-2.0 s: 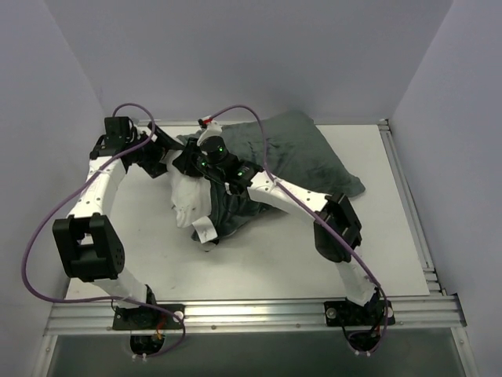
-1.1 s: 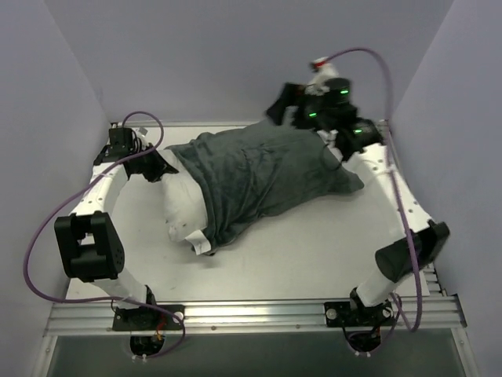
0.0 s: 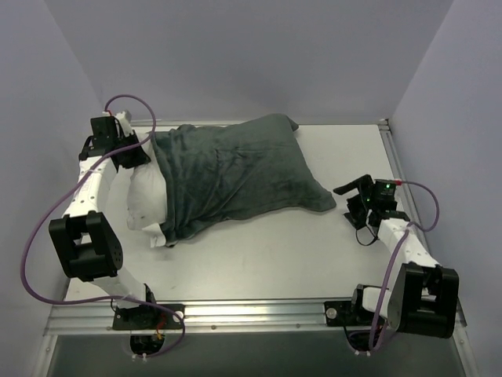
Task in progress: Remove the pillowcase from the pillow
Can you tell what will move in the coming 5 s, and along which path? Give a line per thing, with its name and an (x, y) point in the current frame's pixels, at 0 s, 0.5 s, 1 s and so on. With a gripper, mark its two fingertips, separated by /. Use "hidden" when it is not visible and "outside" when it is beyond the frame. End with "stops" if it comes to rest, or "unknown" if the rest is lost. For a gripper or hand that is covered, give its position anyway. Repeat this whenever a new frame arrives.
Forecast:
white pillow: (220, 175) (220, 175) (220, 175) (213, 174) (192, 174) (183, 177) (210, 177) (227, 187) stops
dark grey pillowcase: (235, 172) (235, 172) (235, 172) (241, 172) (241, 171) (237, 174) (255, 181) (273, 194) (273, 196) (274, 195) (287, 198)
robot's left gripper: (148, 159)/(149, 159) (149, 159)/(150, 159) (149, 159)/(150, 158) (140, 152)/(141, 152) (96, 141)/(96, 140) (83, 154)/(84, 154) (163, 134)/(164, 135) (195, 152)/(196, 152) (193, 152)/(193, 153) (193, 152)/(194, 153) (192, 162)/(193, 163)
robot's right gripper: (333, 190)/(343, 213) (316, 188)/(321, 212) (315, 195)/(315, 196) (378, 174)/(378, 174) (393, 177)/(393, 178) (394, 170)/(394, 170) (340, 141)/(364, 151) (210, 136)/(232, 128) (214, 141)/(230, 136) (230, 148)/(234, 147) (295, 138)/(295, 138)

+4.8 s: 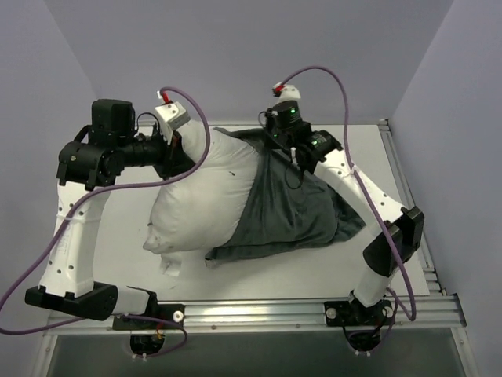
white pillow: (232, 193) (216, 173) (206, 163) (201, 164) (195, 158) (169, 150) (141, 162) (91, 189) (98, 158) (128, 161) (123, 156)
dark grey pillowcase: (286, 201) (289, 193) (291, 190) (283, 196) (279, 194) (266, 179) (288, 174) (341, 185) (339, 180) (341, 167) (342, 174)
robot's left gripper: (197, 166)/(197, 166) (151, 120)/(152, 121) (166, 129)/(167, 129) (167, 123)/(168, 123) (163, 120)/(164, 120) (83, 95)/(84, 95) (82, 106)/(82, 106) (26, 97)/(27, 96) (71, 88)/(72, 88) (159, 110)/(160, 110) (148, 113)/(174, 122)
robot's right gripper: (263, 135)/(263, 135) (308, 157)/(308, 157) (317, 153)/(327, 157) (259, 161)/(285, 162) (236, 190)/(257, 194) (284, 190)/(284, 190) (330, 163)/(330, 163) (400, 198)/(400, 198) (369, 146)/(369, 146) (381, 117)/(383, 118) (348, 156)/(373, 168)

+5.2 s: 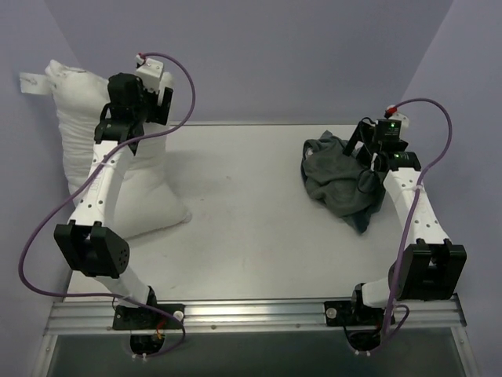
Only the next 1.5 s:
white pillow: (119, 153) (133, 183) (152, 188) (154, 188)
robot's left gripper: (136, 99)/(165, 108) (135, 90)/(166, 102) (94, 105)/(130, 111) (69, 205)/(102, 200)
robot's right gripper: (348, 150)/(374, 162) (346, 148)/(372, 160) (357, 143)/(384, 156) (358, 158)/(385, 171)

